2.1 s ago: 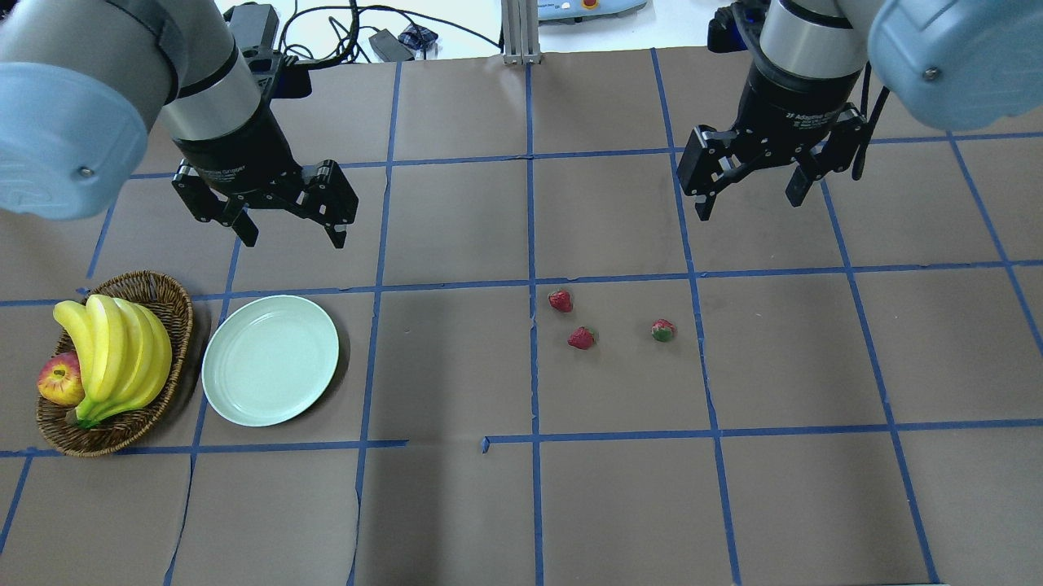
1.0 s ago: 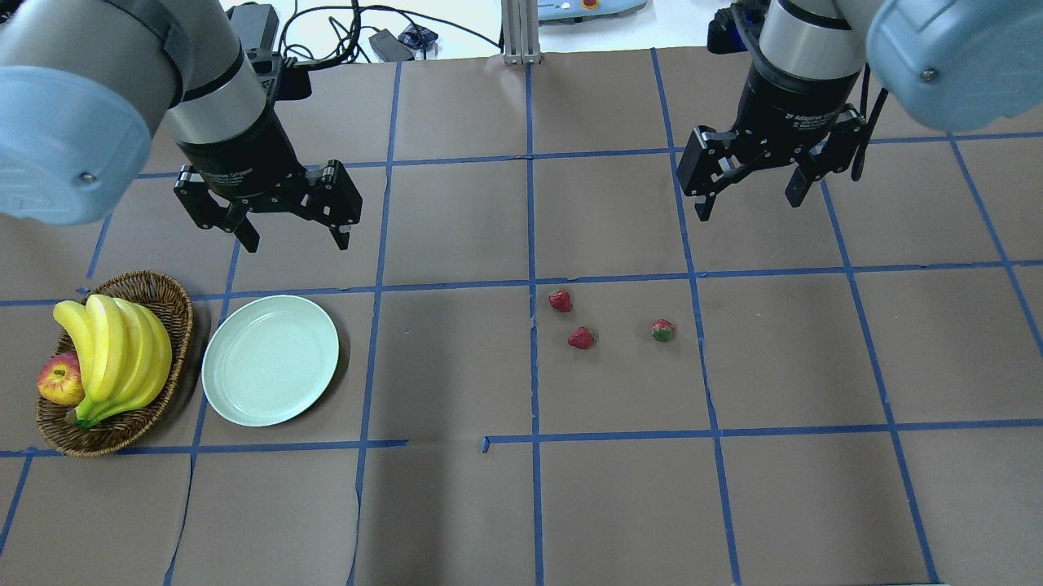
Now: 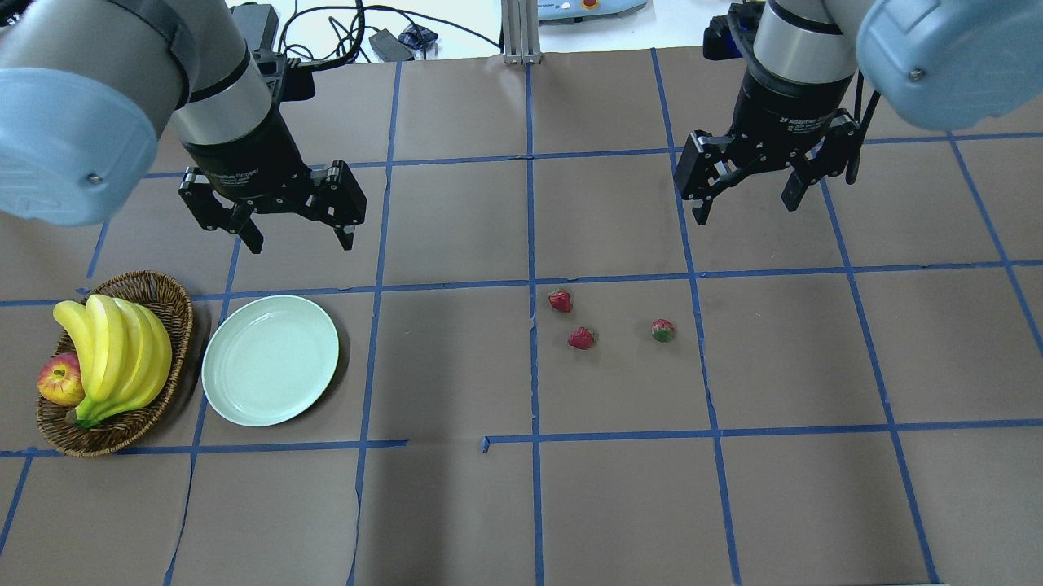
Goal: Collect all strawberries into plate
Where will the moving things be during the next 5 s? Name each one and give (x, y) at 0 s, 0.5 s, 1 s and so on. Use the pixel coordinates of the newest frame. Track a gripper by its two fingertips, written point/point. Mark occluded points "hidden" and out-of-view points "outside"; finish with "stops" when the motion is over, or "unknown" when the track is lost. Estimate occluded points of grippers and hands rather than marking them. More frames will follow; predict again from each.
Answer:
robot's left gripper: (264, 248)/(347, 243) (265, 248)/(347, 244) (264, 249)/(346, 245) (263, 250)/(346, 246) (264, 253)/(346, 248) (263, 256)/(346, 250) (263, 258)/(346, 252) (270, 271)/(352, 264) (280, 277)/(361, 271) stops
robot's right gripper: (702, 218)/(784, 205) (701, 218)/(783, 205) (701, 219)/(783, 206) (700, 218)/(782, 205) (699, 219)/(781, 206) (690, 231)/(767, 219) (659, 260)/(726, 248) (646, 301)/(707, 295) (645, 324)/(705, 323) (648, 332)/(699, 331) (661, 330)/(683, 330)

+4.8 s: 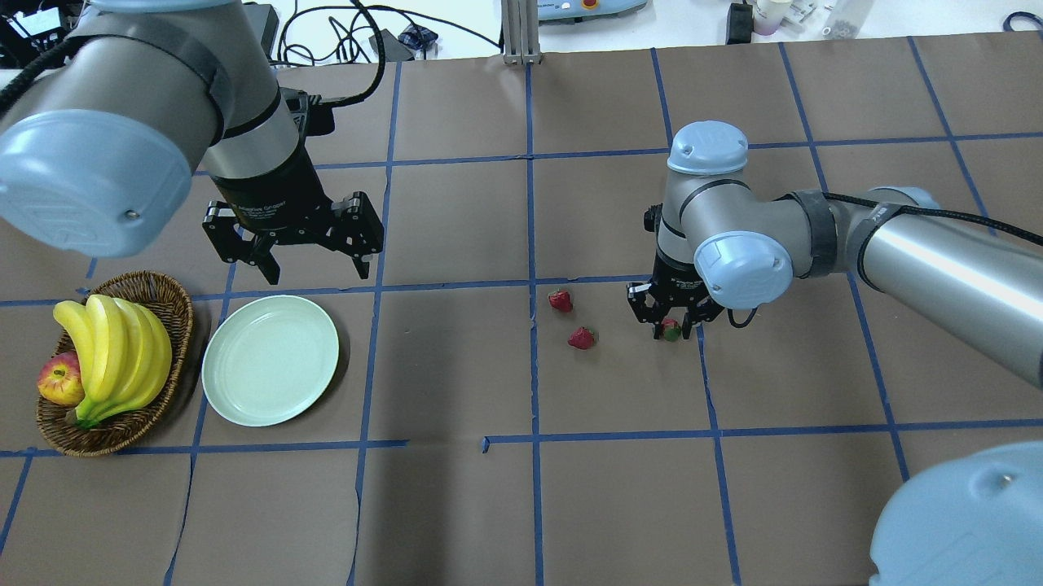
strawberry with green cap: (670, 329) (627, 308) (584, 288) (542, 278) (504, 305) (499, 323) stops
robot's left gripper: (281, 278)/(363, 272) (280, 276)/(362, 270) (272, 266)/(354, 260) (262, 263)/(346, 258) (262, 264)/(346, 259) (262, 265)/(346, 260) (263, 267)/(346, 262) (266, 270)/(349, 265) (268, 272)/(351, 267) (275, 278)/(357, 273) (278, 283)/(360, 278)
robot's right gripper: (656, 331)/(690, 331) (662, 313)/(683, 313) (616, 263)/(639, 263) (526, 283)/(549, 284) (491, 311)/(512, 311) (490, 328)/(510, 328) (479, 324)/(522, 324) (505, 302)/(566, 294) (545, 318)/(603, 298) (562, 354)/(615, 330) (562, 361)/(613, 339)

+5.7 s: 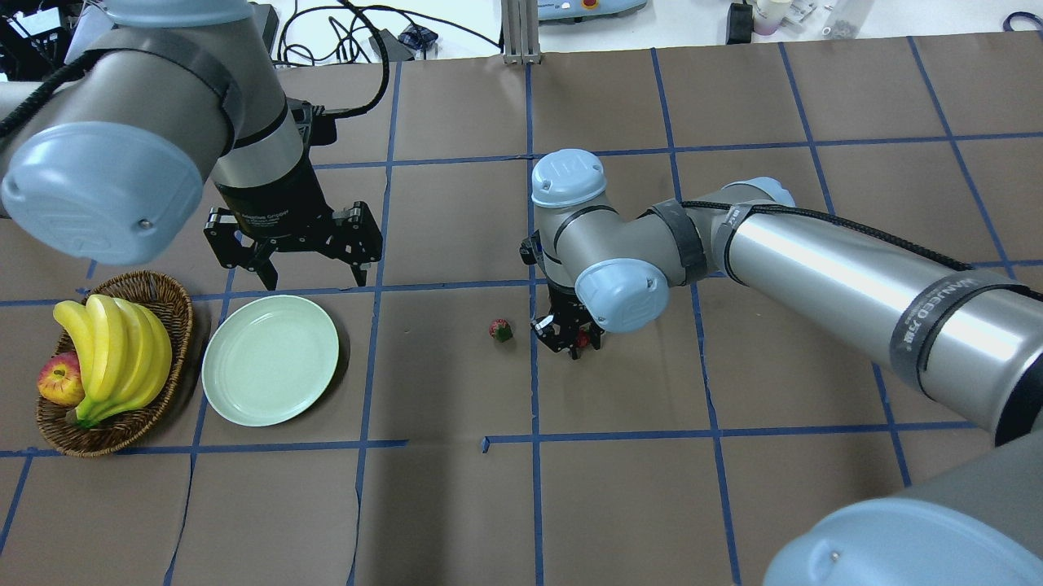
red strawberry: (582, 339) (579, 317) (566, 291) (535, 285) (489, 315) (476, 328) (469, 338) (463, 347) stops
robot's right gripper: (577, 351)/(596, 342) (576, 334)/(596, 325) (564, 304)/(583, 296) (529, 304)/(549, 297) (487, 329)/(507, 322) (465, 343)/(485, 337) (458, 353)/(478, 347) (454, 357)/(483, 348) (443, 344)/(498, 326) (512, 297)/(570, 273) (555, 287)/(608, 260)

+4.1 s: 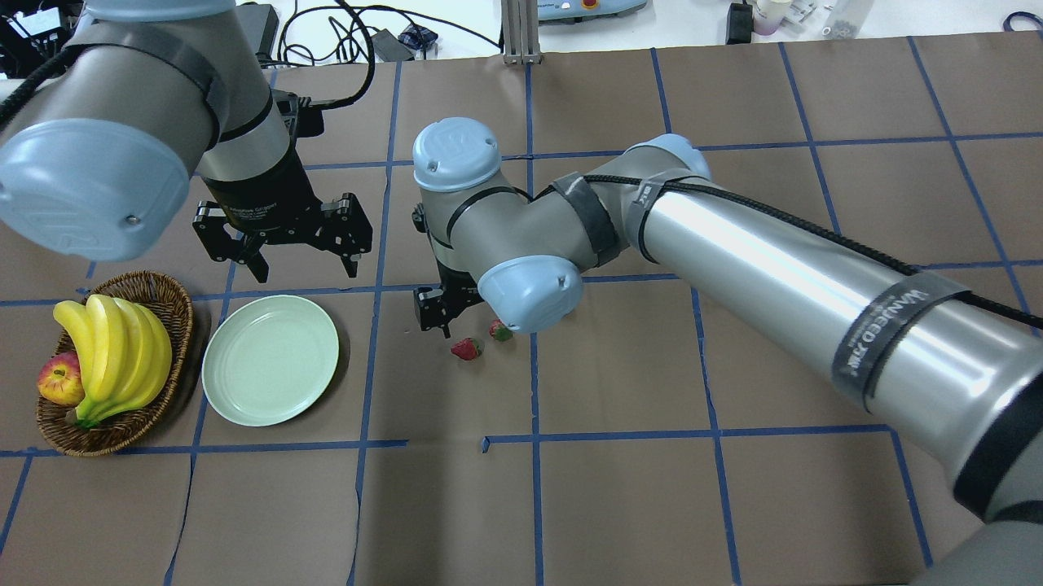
red strawberry: hidden (561, 301) (561, 301) (561, 301) (561, 301) (565, 300) (568, 280) (563, 263) (540, 266) (506, 281) (473, 297)
robot's left gripper: (270, 277)/(351, 271) (273, 279)/(354, 274) (277, 284)/(357, 279) (280, 289)/(359, 284) (281, 290)/(360, 285) (282, 291)/(360, 286) (282, 291)/(360, 286) (276, 288)/(355, 283) (244, 280)/(325, 276) (215, 278)/(296, 273) (217, 278)/(297, 274)
robot's right gripper: (454, 331)/(513, 310) (535, 288)/(591, 261) (556, 292)/(608, 265) (552, 305)/(600, 282) (547, 311)/(592, 291) (560, 309)/(579, 301) (562, 295)/(579, 288) (554, 269)/(572, 262) (512, 274)/(531, 268) (478, 292)/(497, 286) (465, 311)/(483, 305)

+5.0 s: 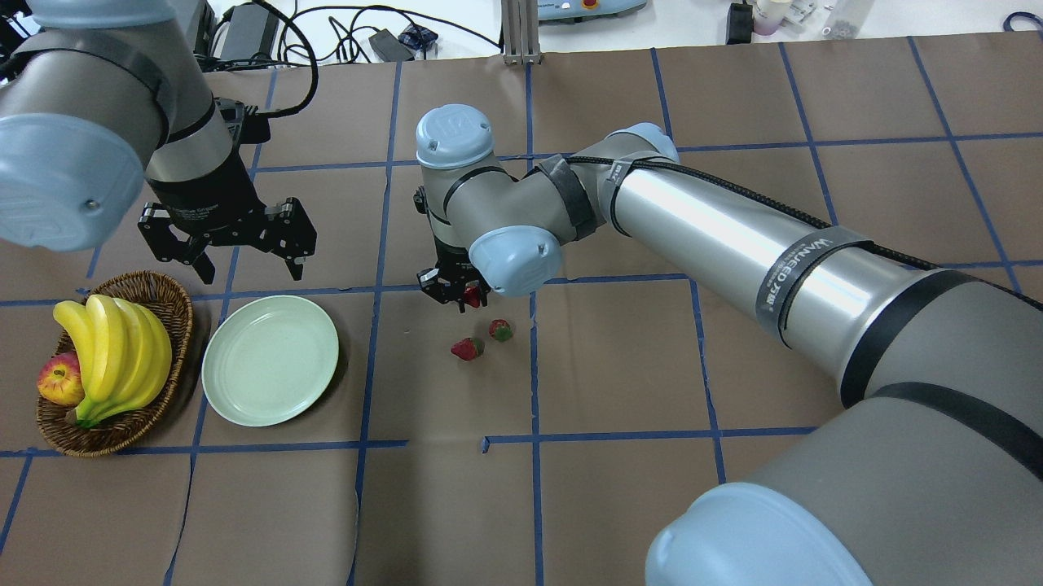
robot's left gripper: (216, 278)/(297, 274) (217, 279)/(298, 275) (219, 280)/(299, 276) (225, 275)/(304, 269) (276, 264)/(349, 252) (341, 251)/(407, 237) (400, 259)/(459, 242) (436, 278)/(491, 259) (447, 295)/(501, 277) (456, 306)/(504, 290) (470, 306)/(495, 298)
robot's right gripper: (465, 310)/(483, 305) (459, 319)/(489, 310) (443, 307)/(498, 290) (469, 272)/(531, 254) (574, 233)/(644, 214) (657, 204)/(732, 186) (688, 201)/(766, 183) (698, 216)/(774, 200) (697, 228)/(771, 212) stops

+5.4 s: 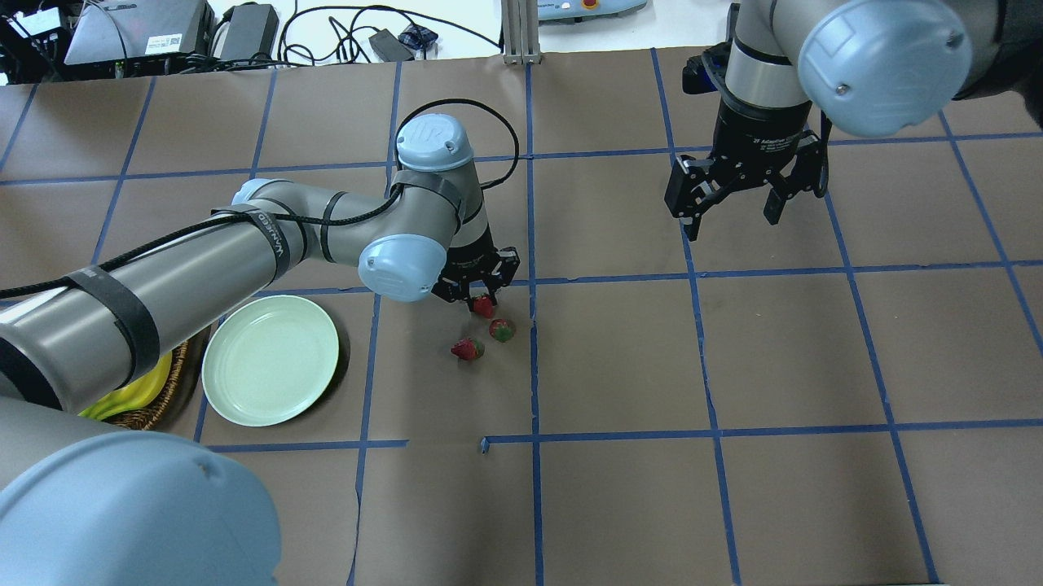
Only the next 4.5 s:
red strawberry: (482, 304) (440, 291) (346, 298) (281, 323) (281, 347) stops
robot's left gripper: (471, 307)/(490, 301) (435, 291)/(455, 288) (337, 292)/(358, 292) (267, 322)/(288, 324) (251, 334)/(284, 336) (235, 308)/(296, 314) (244, 285)/(306, 290) (286, 274)/(349, 273) (365, 283)/(425, 275) (420, 307)/(478, 297)

